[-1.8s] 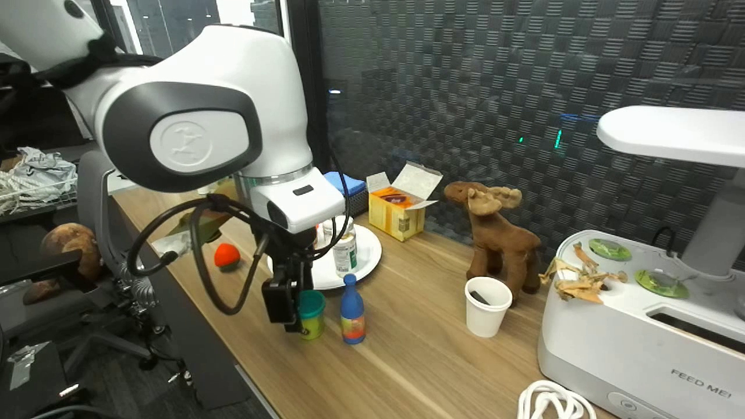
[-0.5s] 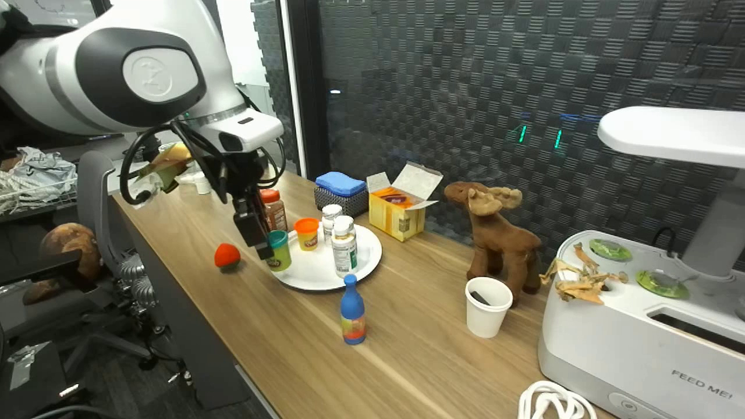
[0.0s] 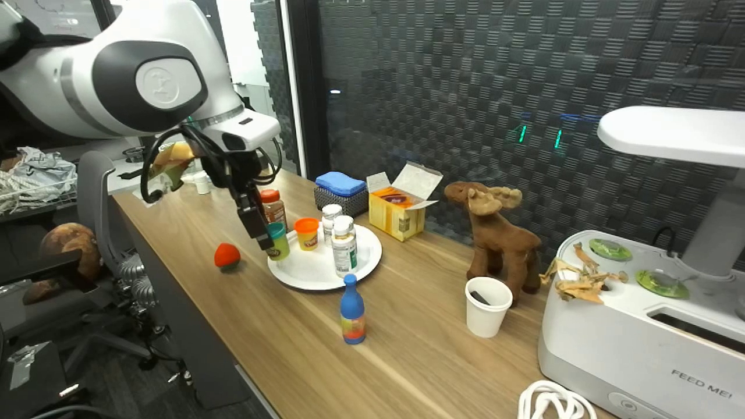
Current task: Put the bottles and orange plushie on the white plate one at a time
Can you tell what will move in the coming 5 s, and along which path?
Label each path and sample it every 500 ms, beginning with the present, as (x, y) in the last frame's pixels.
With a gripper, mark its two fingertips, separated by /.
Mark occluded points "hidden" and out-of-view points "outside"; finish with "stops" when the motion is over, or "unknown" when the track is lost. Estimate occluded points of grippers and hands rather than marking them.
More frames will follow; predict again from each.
green play-doh tub with teal lid: (276, 242) (284, 240) (290, 247) stops
gripper: (268, 246)/(265, 232) (278, 244)/(274, 230) (284, 251)/(278, 238) (278, 250)/(269, 228) (263, 221)/(250, 203) (234, 201)/(215, 188) (267, 194)/(240, 188) (286, 204)/(255, 198) (282, 202)/(250, 197) (273, 204)/(254, 201) (270, 202)/(254, 199)

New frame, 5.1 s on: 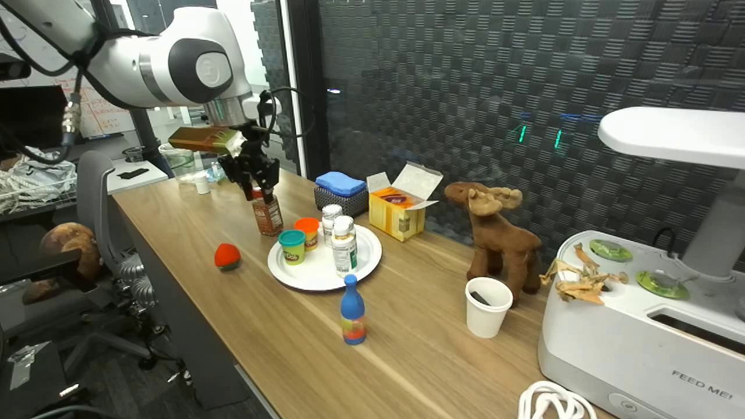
spice bottle with red cap: (265, 210) (280, 193) (295, 179) (299, 192) (295, 204) (299, 203) (303, 199) (302, 204) (305, 208) (309, 211) (307, 221)
gripper: (269, 201)/(253, 199) (276, 186)/(263, 182) (290, 169)/(283, 164) (288, 185)/(286, 179) (285, 192)/(286, 185) (282, 199)/(284, 192) (291, 192)/(290, 184) (289, 195)/(289, 188) (295, 200)/(295, 192) (296, 202)/(296, 194) (294, 212)/(296, 203)

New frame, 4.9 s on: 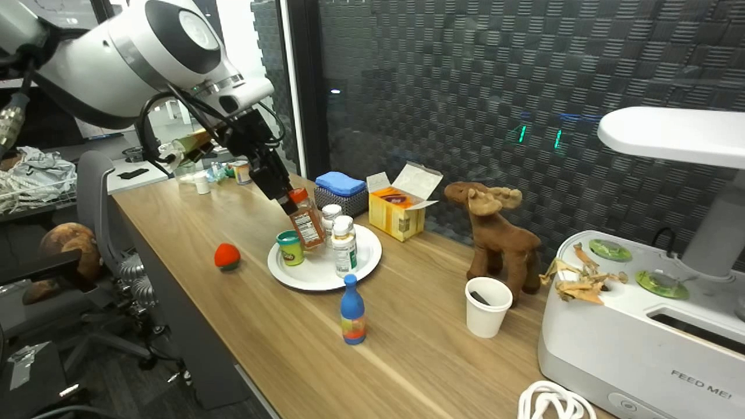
spice bottle with red cap: (306, 219) (309, 236) (316, 237) (323, 237) (326, 236) (326, 236) hidden hidden hidden hidden hidden
blue toy bottle: (353, 312) (353, 312) (353, 312) (353, 312) (353, 312) (353, 312) (353, 312) (353, 312) (353, 312) (355, 306) (353, 294)
gripper: (293, 210)/(294, 201) (299, 228)/(300, 217) (309, 228)/(311, 216) (312, 229)/(317, 210) (316, 219)/(322, 197) (336, 258)/(350, 231) (350, 289)/(370, 252) (344, 293)/(369, 255) (341, 295)/(362, 265) (350, 289)/(356, 280) (347, 277)/(352, 269)

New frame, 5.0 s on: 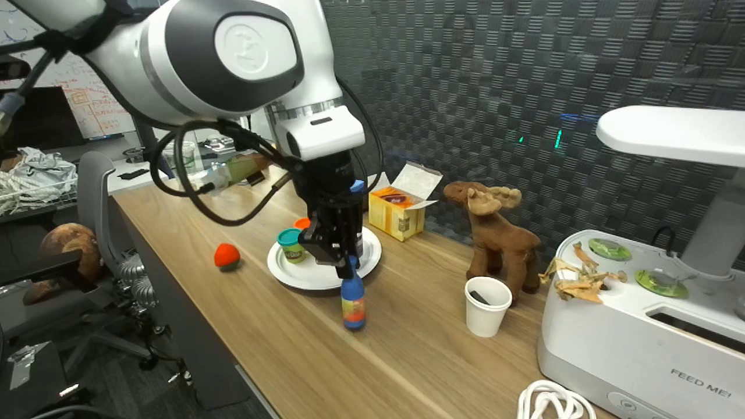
blue toy bottle: (353, 294) (331, 234) (316, 228) (313, 240) (314, 247) (323, 253) stops
gripper: (347, 277)/(352, 269) (324, 214)/(328, 208) (308, 209)/(311, 204) (308, 226)/(310, 220) (311, 230)/(312, 224) (318, 236)/(320, 231) (324, 240)/(325, 234) (325, 246)/(328, 226) (321, 226)/(326, 201) (291, 209)/(300, 187) (246, 231)/(251, 210)

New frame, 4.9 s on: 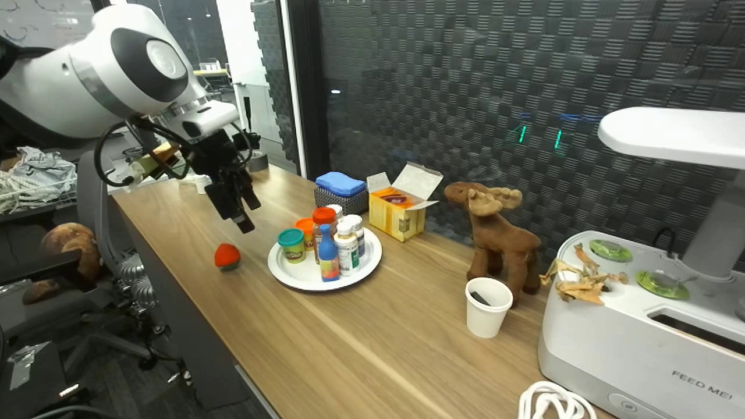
green play-doh tub with teal lid: (291, 246) (291, 246) (291, 246) (291, 246) (291, 246) (292, 245) (297, 244) (298, 244) (305, 237) stops
orange plushie: (227, 257) (227, 257) (228, 256) (230, 255) (239, 250) (266, 239) (281, 245) (284, 251) (303, 263) (310, 267) (310, 267)
gripper: (251, 228)/(256, 207) (232, 253)/(233, 233) (225, 263)/(224, 242) (227, 265)/(226, 253) (236, 261)/(235, 250) (268, 252)/(270, 241) (279, 256)/(281, 245) (281, 265)/(283, 253) (293, 259)/(295, 242) (295, 246)/(295, 225) (293, 226)/(293, 206)

